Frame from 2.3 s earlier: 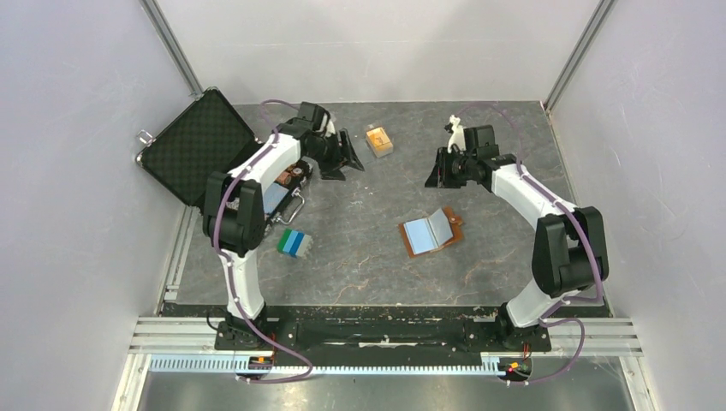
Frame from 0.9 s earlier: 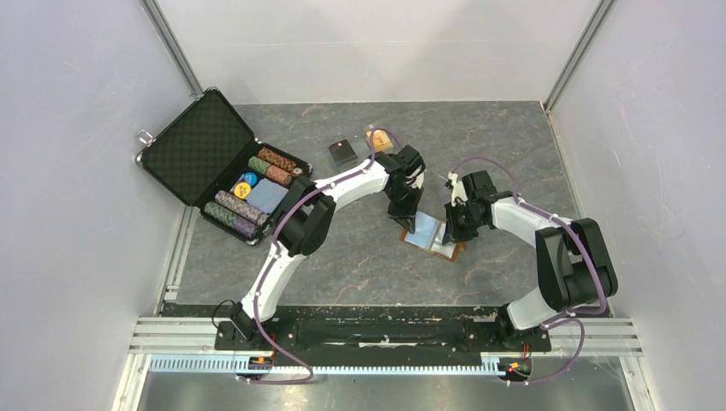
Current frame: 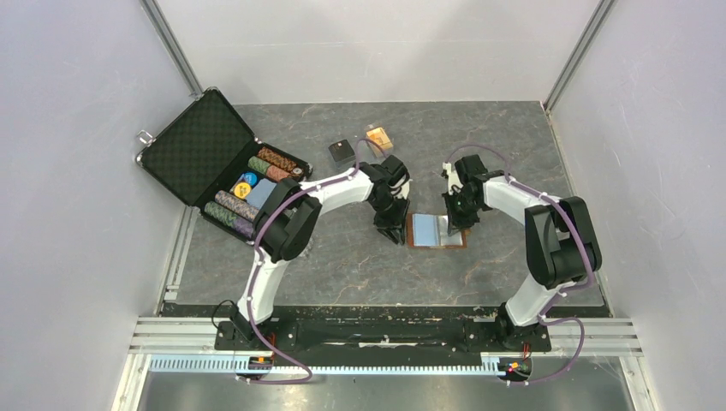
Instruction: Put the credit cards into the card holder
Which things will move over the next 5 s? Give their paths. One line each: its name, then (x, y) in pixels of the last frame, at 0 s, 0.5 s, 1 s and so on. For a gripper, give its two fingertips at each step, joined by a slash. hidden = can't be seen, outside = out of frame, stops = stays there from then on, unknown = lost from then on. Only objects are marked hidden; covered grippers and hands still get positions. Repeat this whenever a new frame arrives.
clear tray with card stacks: (362, 148) (362, 148) (362, 148) (362, 148) (364, 149) (366, 173) (365, 192) (363, 203) stops
gold credit card: (379, 140) (379, 140) (379, 140) (379, 140) (382, 141) (386, 166) (387, 188) (385, 200) stops
robot's left gripper: (398, 241)/(402, 241) (376, 199)/(387, 196) (358, 185)/(373, 178) (333, 156)/(348, 147) (335, 158)/(335, 158) (334, 175)/(334, 175) (322, 211)/(332, 209) (346, 193)/(357, 191) (368, 207)/(379, 206) (354, 209)/(363, 208) (365, 206)/(377, 205)
robot's right gripper: (450, 232)/(450, 232) (436, 206)/(440, 206) (436, 207)/(439, 206) (441, 216)/(445, 216) (438, 216)/(442, 216) (433, 195)/(438, 195) (416, 191)/(427, 191) (402, 200)/(412, 200) (397, 206)/(405, 207) stops

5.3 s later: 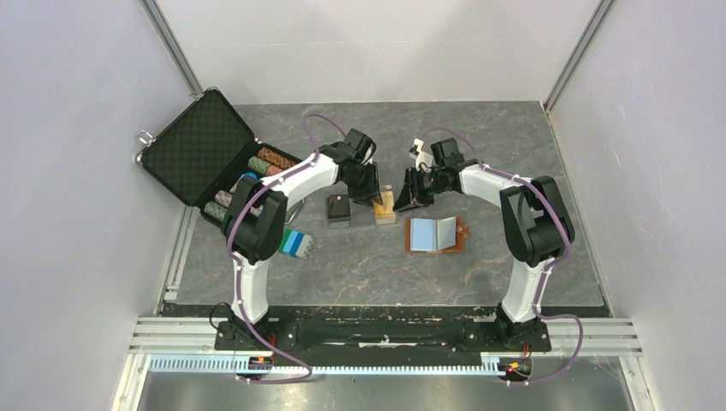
robot's left gripper: (374, 205)/(382, 203) (378, 206)/(378, 206) (378, 204)/(378, 204) (378, 207)/(378, 207) (378, 207)/(378, 207) (379, 205)/(379, 205) (397, 197)/(397, 197) (396, 200)/(396, 200) (370, 204)/(384, 201) (366, 203)/(378, 198) (375, 204)/(375, 204)

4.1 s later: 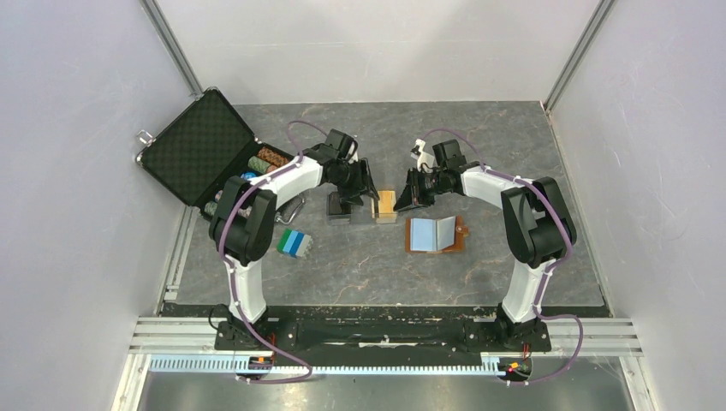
gold credit card: (375, 204) (376, 203) (377, 202) (384, 193) (394, 179) (401, 169) (412, 187) (432, 223) (442, 231) stops
robot's left gripper: (365, 203)/(379, 198) (368, 205)/(376, 202) (375, 203)/(375, 203) (377, 194)/(377, 194) (391, 173)/(391, 173) (394, 167)/(394, 167) (397, 188)/(401, 186) (414, 208)/(418, 207) (410, 226)/(412, 226) (409, 236)/(409, 236) (409, 237)/(409, 237)
robot's right gripper: (396, 210)/(397, 210) (396, 210)/(397, 210) (396, 209)/(397, 210) (398, 203)/(407, 204) (403, 185)/(413, 188) (405, 178)/(405, 178) (413, 193)/(413, 193) (437, 233)/(437, 233) (445, 237)/(445, 237) stops

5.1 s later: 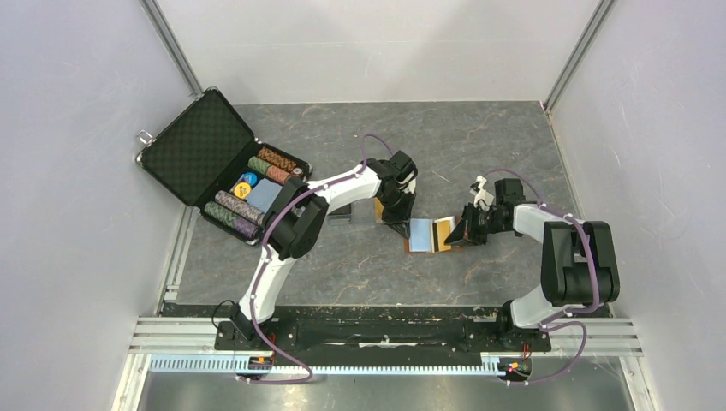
brown leather card holder: (436, 235) (434, 235) (433, 233) (432, 233) (429, 235) (427, 236) (424, 238) (424, 237) stops
gold credit card: (442, 235) (440, 234) (438, 228) (438, 227) (434, 231) (432, 236) (427, 236) (424, 234) (422, 235) stops
robot's left gripper: (409, 237)/(409, 237) (408, 238)/(408, 238) (407, 238)/(407, 238) (407, 238)/(407, 238) (403, 238)/(403, 238) (401, 239)/(401, 239) (399, 239)/(399, 239) (398, 239)/(398, 239) stops
robot's right gripper: (446, 242)/(446, 242) (444, 240)/(444, 240) (442, 234)/(442, 234) (442, 234)/(442, 234) (436, 237)/(436, 237) (435, 243)/(435, 243) (431, 243)/(431, 243) (427, 240)/(427, 240) (426, 242)/(426, 242) (425, 243)/(431, 246) (422, 245)/(424, 246)

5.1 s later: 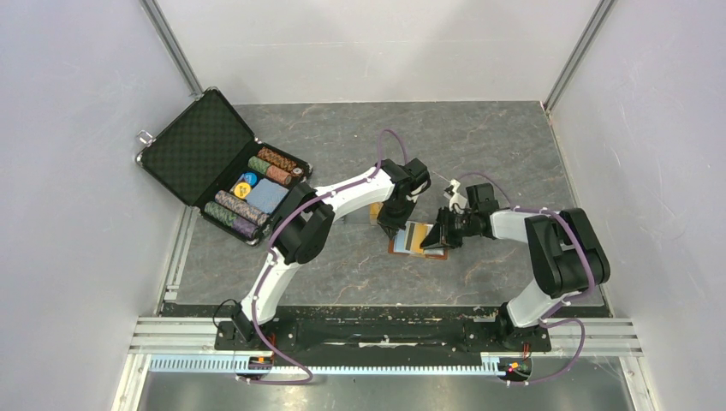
brown leather card holder: (419, 240) (419, 240) (419, 240) (414, 245) (424, 244) (434, 243) (432, 243) (430, 242) (429, 242) (428, 244) (423, 241)
robot's left gripper: (392, 238)/(392, 238) (392, 238)/(392, 238) (392, 238)/(392, 238) (389, 239)/(389, 239) (394, 241)/(394, 241) (405, 245)/(412, 247) (398, 233)/(407, 234) (409, 233)/(418, 233) (410, 235)/(418, 235) (417, 235)/(420, 235) (413, 230)/(420, 230)
robot's right gripper: (421, 246)/(423, 246) (420, 240)/(426, 242) (415, 232)/(420, 234) (410, 236)/(414, 239) (418, 238)/(423, 240) (432, 235)/(437, 237) (432, 246)/(435, 247) (429, 244)/(430, 245) (429, 245)/(429, 245) (428, 246)/(428, 246) (428, 225)/(430, 225)

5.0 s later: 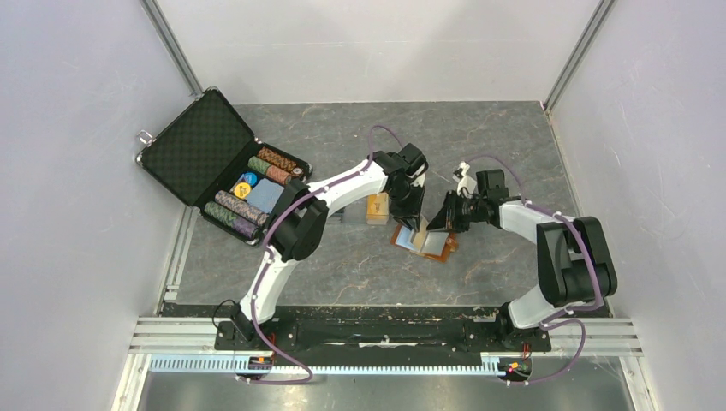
robot's left gripper: (415, 230)/(418, 230) (429, 232)/(440, 233) (441, 235)/(453, 237) (413, 204)/(425, 202) (362, 197)/(374, 193) (361, 205)/(371, 203) (370, 207)/(372, 207) (371, 206)/(371, 206) (375, 203)/(375, 203) (385, 201)/(385, 201) (390, 202)/(390, 202)
robot's right gripper: (428, 228)/(430, 228) (444, 218)/(446, 218) (447, 216)/(451, 218) (442, 206)/(448, 207) (402, 207)/(412, 208) (388, 204)/(400, 206) stops

